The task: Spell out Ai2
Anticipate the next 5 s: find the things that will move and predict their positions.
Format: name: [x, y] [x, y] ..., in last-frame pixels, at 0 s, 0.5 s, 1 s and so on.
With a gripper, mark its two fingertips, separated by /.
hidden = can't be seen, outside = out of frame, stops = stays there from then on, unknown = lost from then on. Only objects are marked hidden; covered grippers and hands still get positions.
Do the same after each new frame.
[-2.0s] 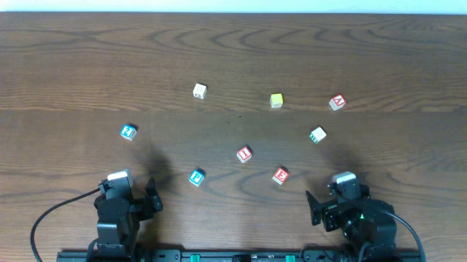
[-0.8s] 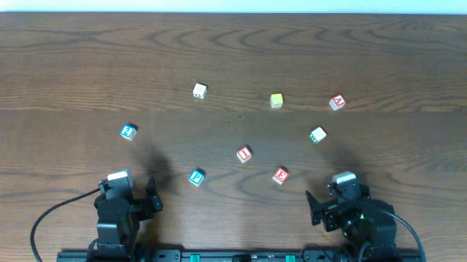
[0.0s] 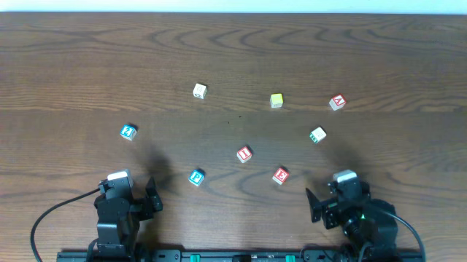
robot's right gripper: [308, 190]/[343, 178] [293, 181]/[312, 180] [278, 168]/[291, 163] [241, 161]/[273, 151] [236, 161]/[263, 143] [228, 161]/[255, 143] [228, 162]/[251, 143] [233, 165]/[250, 150] [238, 162]/[247, 154] [235, 140]/[242, 135] [231, 112]/[239, 110]

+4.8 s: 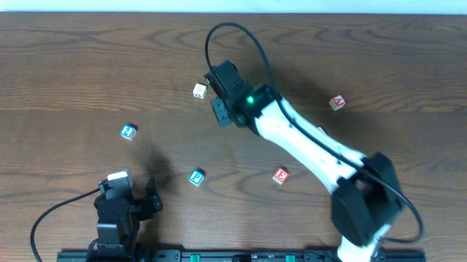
robot's right gripper: [226, 105]/[234, 102] [234, 115]/[242, 114] [234, 109]/[242, 108] [237, 116]/[244, 115] [235, 116]/[248, 116] [224, 107]/[253, 107] [308, 66]/[341, 83] [330, 93]/[355, 112] [327, 87]/[348, 104] [327, 97]/[340, 107] [329, 99]/[338, 105]

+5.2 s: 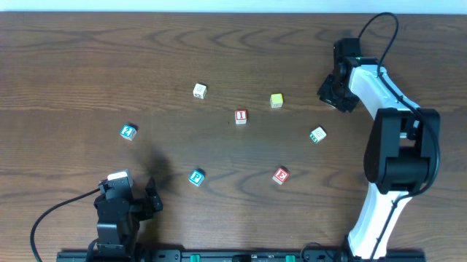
red letter A block: [337, 101] hidden hidden hidden hidden hidden hidden hidden [224, 117] stops
robot's right gripper: [330, 99]/[339, 104] [299, 75]/[308, 76] [214, 111]/[223, 109] [217, 125]/[226, 124] [218, 123]/[226, 122] [220, 122]/[228, 122] [217, 121]/[232, 120] [216, 115]/[232, 114] [208, 86]/[227, 84] [221, 73]/[255, 64] [272, 144]/[308, 132]

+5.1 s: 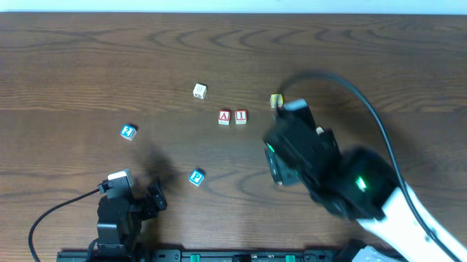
robot's left gripper: [123, 186]/[156, 178] [135, 164]/[167, 162] [107, 134]/[144, 135] [106, 115]/[140, 120] [114, 123]/[144, 132] [120, 126]/[143, 133] [123, 130]/[140, 135] [125, 131]/[136, 135] [126, 131]/[134, 133] [181, 89]/[190, 91] [262, 93]/[270, 95]
robot's right gripper: [276, 155]/[314, 143] [277, 171]/[319, 158] [272, 168]/[315, 155] [272, 168]/[315, 155] [272, 168]/[314, 154] [270, 165]/[312, 151] [268, 163]/[310, 149] [268, 163]/[310, 149] [267, 161]/[309, 148] [311, 140]/[363, 131] [355, 156]/[412, 148]

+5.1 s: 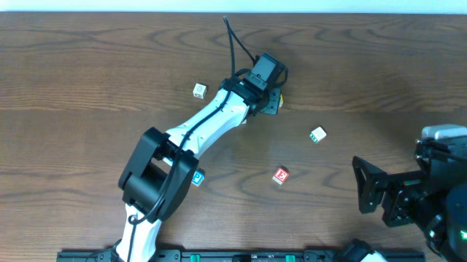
robot's left gripper: [263, 98]/[271, 100] [259, 109]/[268, 110] [254, 112]/[262, 113] [253, 119]/[261, 119] [254, 118]/[262, 118] [253, 117]/[263, 118] [252, 116]/[264, 116] [252, 104]/[265, 105] [212, 52]/[220, 51] [153, 68]/[163, 68] [193, 107]/[194, 107]
robot's right gripper: [355, 159]/[412, 151] [356, 161]/[413, 154] [357, 164]/[414, 158] [357, 166]/[414, 160] [358, 167]/[415, 161] [358, 167]/[415, 161] [358, 167]/[415, 161] [358, 167]/[415, 161] [321, 145]/[365, 143] [310, 125]/[343, 125] [296, 122]/[296, 122]

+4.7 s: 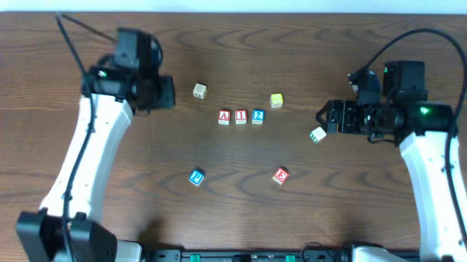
robot's left gripper: [161, 97]/[171, 96] [204, 114]/[205, 113] [210, 114]/[211, 114] [210, 111]/[211, 110] [215, 113]/[216, 113] [219, 114]/[219, 113] [221, 115]/[222, 114] [221, 115]/[222, 115] [221, 116]/[221, 115] [221, 117]/[221, 116] [212, 115]/[213, 115]
robot's right gripper: [317, 115]/[345, 118] [280, 121]/[280, 121] [271, 117]/[271, 117] [267, 116]/[267, 116] [265, 117]/[265, 117] [262, 118]/[262, 118] [259, 119]/[259, 119] [256, 121]/[256, 121] [256, 121]/[256, 121] [256, 120]/[256, 120] [266, 126]/[266, 126]

